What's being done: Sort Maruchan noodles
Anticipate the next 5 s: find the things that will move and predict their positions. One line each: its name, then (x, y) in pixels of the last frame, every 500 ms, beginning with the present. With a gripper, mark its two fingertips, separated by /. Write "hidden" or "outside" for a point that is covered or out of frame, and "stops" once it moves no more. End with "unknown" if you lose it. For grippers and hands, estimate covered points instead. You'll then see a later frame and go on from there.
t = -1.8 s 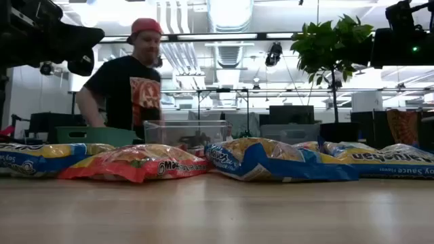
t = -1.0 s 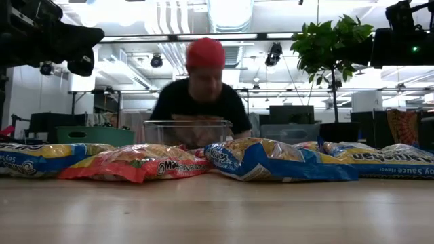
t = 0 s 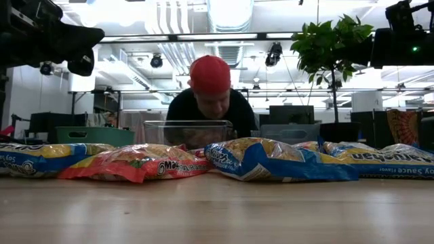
robot's left gripper: (103, 35)/(103, 35) (103, 35)/(103, 35) (103, 35)/(103, 35) outside outside outside (161, 37)/(161, 37) (182, 72)/(182, 72) (199, 118)/(199, 118) (201, 148)/(201, 148) (193, 132)/(193, 132)
robot's right gripper: (326, 64)/(326, 64) (326, 64)/(326, 64) (326, 64)/(326, 64) (325, 73)/(325, 73) (317, 67)/(317, 67) (298, 46)/(298, 46) (280, 74)/(280, 74) (271, 119)/(271, 119) (244, 130)/(245, 130) (237, 124)/(237, 124) (240, 116)/(240, 116)

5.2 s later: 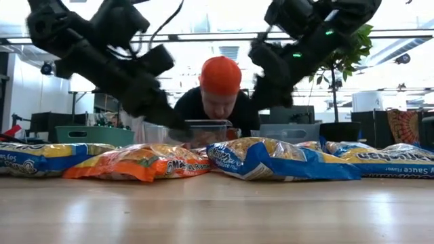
pink ramen packet: (207, 157) (207, 157) (207, 157) (207, 157) (207, 157) (207, 157) (207, 157) (208, 156) (211, 155) (212, 154) (214, 151)
robot's left gripper: (188, 126)/(188, 126) (193, 125)/(193, 125) (193, 124)/(193, 124) (191, 124)/(191, 124) (192, 123)/(192, 123) (192, 123)/(192, 123) (196, 134)/(196, 134) (193, 152)/(193, 152) (191, 158)/(191, 158) stops
robot's right gripper: (237, 114)/(237, 114) (247, 116)/(247, 116) (243, 106)/(243, 106) (243, 108)/(243, 108) (244, 111)/(244, 111) (243, 110)/(243, 110) (245, 121)/(246, 121) (249, 127)/(261, 137) (248, 128)/(267, 141) (236, 139)/(255, 153) (223, 135)/(239, 151)

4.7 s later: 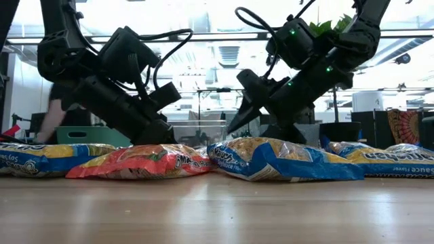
pink ramen packet: (213, 154) (214, 149) (213, 143) (214, 136) (232, 120) (250, 104) (267, 96) (277, 124) (279, 130) (282, 134) (287, 138)
robot's left gripper: (190, 159)/(190, 159) (190, 159)/(190, 159) (190, 159)/(190, 159) (191, 156)/(191, 156) (193, 126)/(193, 126) (183, 48)/(183, 48) (173, 30)/(173, 30) (172, 34)/(172, 34) stops
robot's right gripper: (227, 133)/(244, 150) (217, 133)/(231, 148) (209, 135)/(219, 145) (211, 129)/(211, 129) (214, 90)/(214, 90) (232, 61)/(232, 61) (265, 86)/(265, 86) (270, 117)/(270, 117) (269, 126)/(270, 126) (275, 121)/(276, 120) (282, 118)/(282, 118)

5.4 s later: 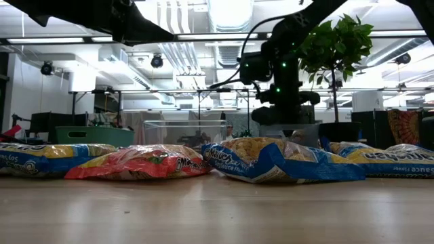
red ramen packet: hidden hidden hidden hidden hidden hidden hidden hidden (98, 151) (114, 130) (168, 85)
robot's left gripper: (171, 38)/(171, 38) (171, 38)/(171, 38) (171, 38)/(171, 38) (171, 38)/(171, 38) (168, 71)/(168, 71) (158, 111)/(159, 108) (78, 134)/(80, 143) (79, 148)/(82, 158) (81, 158)/(84, 162) (105, 129)/(105, 129) (167, 54)/(167, 54)
robot's right gripper: (287, 139)/(287, 139) (283, 136)/(283, 136) (281, 135)/(281, 135) (269, 105)/(269, 105) (268, 80)/(268, 80) (280, 49)/(280, 49) (281, 35)/(281, 35) stops

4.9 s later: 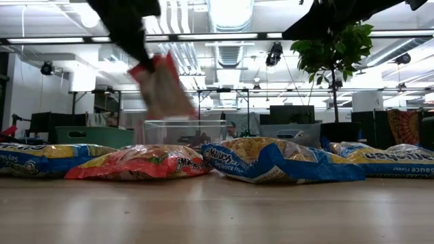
red ramen packet: (161, 87) (193, 76) (197, 116) (195, 123) (194, 130) (193, 136) (193, 141) (192, 144) stops
robot's left gripper: (155, 68)/(155, 68) (185, 64)/(185, 64) (192, 100)/(192, 100) (189, 116)/(190, 116) (190, 109)/(191, 109) (191, 124)/(191, 124) (187, 124)/(187, 124) (181, 136)/(181, 136) (189, 91)/(189, 91) (169, 63)/(169, 63) (174, 65)/(174, 65)
robot's right gripper: (281, 37)/(281, 37) (281, 37)/(281, 37) (282, 39)/(282, 39) (283, 42)/(283, 42) (283, 42)/(283, 42) (283, 42)/(283, 42) (283, 43)/(283, 43) (283, 43)/(283, 43) (283, 47)/(283, 47) (278, 63)/(278, 63) (342, 110)/(342, 110)

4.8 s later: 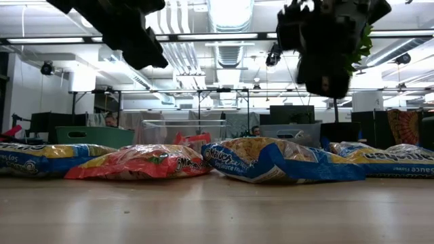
blue soy sauce ramen packet: (277, 161) (276, 159) (275, 158) (274, 157) (273, 157) (275, 157) (277, 150) (238, 125) (187, 98) (137, 70) (115, 94)
robot's left gripper: (165, 64)/(165, 64) (190, 67)/(190, 66) (207, 93)/(208, 81) (212, 121)/(221, 105) (220, 143)/(231, 125) (235, 158)/(247, 139) (245, 146)/(246, 145) (241, 96)/(241, 95) (190, 48)/(190, 48) (137, 55)/(137, 55) (116, 81)/(116, 81)
robot's right gripper: (302, 81)/(302, 81) (344, 143)/(344, 143) (329, 165)/(329, 165) (329, 189)/(329, 189) (324, 187)/(324, 187) (323, 188)/(323, 188) (319, 177)/(319, 177) (303, 87)/(303, 87) (290, 43)/(290, 43) (279, 47)/(279, 47) (273, 47)/(273, 47)

